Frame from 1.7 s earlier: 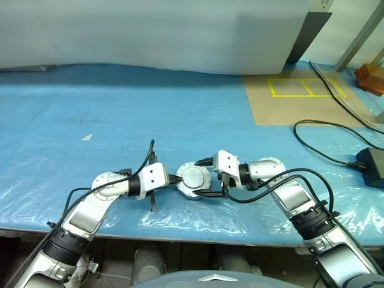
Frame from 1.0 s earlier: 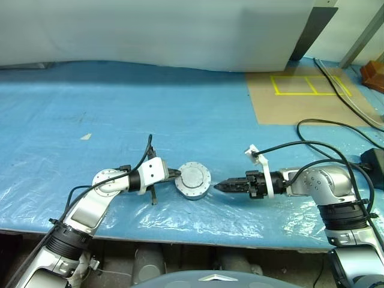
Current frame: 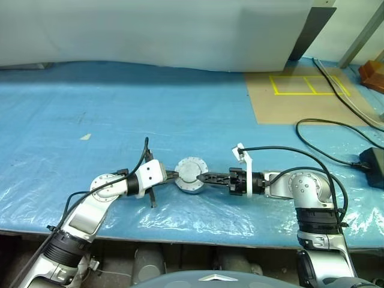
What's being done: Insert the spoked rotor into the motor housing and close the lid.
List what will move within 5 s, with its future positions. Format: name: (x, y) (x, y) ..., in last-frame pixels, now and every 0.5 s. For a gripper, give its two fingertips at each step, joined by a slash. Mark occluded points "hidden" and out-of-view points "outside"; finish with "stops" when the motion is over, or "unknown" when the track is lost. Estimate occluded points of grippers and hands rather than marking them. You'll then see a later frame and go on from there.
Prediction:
round silver motor housing with lid: (191, 175) (190, 172) (189, 172) (183, 164) (176, 137) (166, 119) (165, 120) (166, 122) (166, 123) (166, 124) (164, 130)
left gripper: (179, 175)/(178, 173) (179, 177)/(178, 175) (179, 178)/(178, 176) (170, 125)/(167, 123) (152, 146)/(149, 143) (148, 136)/(145, 141) (163, 132)/(159, 140) (169, 120)/(164, 132) (173, 112)/(167, 126) (171, 109)/(166, 123) (167, 115)/(163, 127)
right gripper: (196, 177)/(200, 181) (198, 172)/(202, 177) (199, 170)/(202, 175) (193, 167)/(196, 172) (188, 142)/(191, 148) (180, 124)/(184, 133) (179, 124)/(182, 133) (179, 126)/(183, 135) (179, 126)/(183, 135) (180, 127)/(184, 135) (179, 130)/(183, 138)

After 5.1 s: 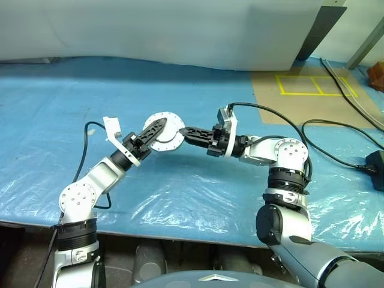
round silver motor housing with lid: (164, 131) (177, 140) (173, 132) (155, 127) (83, 115) (83, 127) (75, 132) (82, 130) (77, 132) (73, 134) (73, 134)
left gripper: (167, 118)/(163, 128) (175, 129)/(171, 139) (172, 119)/(168, 130) (154, 114)/(150, 125) (78, 103)/(78, 112) (76, 116)/(75, 128) (42, 118)/(37, 133) (56, 68)/(36, 71) (127, 110)/(111, 103) (184, 145)/(171, 130) (184, 148)/(172, 133)
right gripper: (178, 131)/(183, 139) (183, 117)/(188, 132) (181, 117)/(186, 133) (181, 115)/(185, 130) (191, 110)/(195, 118) (184, 117)/(188, 122) (183, 122)/(187, 126) (194, 120)/(197, 124) (202, 126)/(213, 125) (208, 131)/(226, 124) (207, 128)/(226, 122)

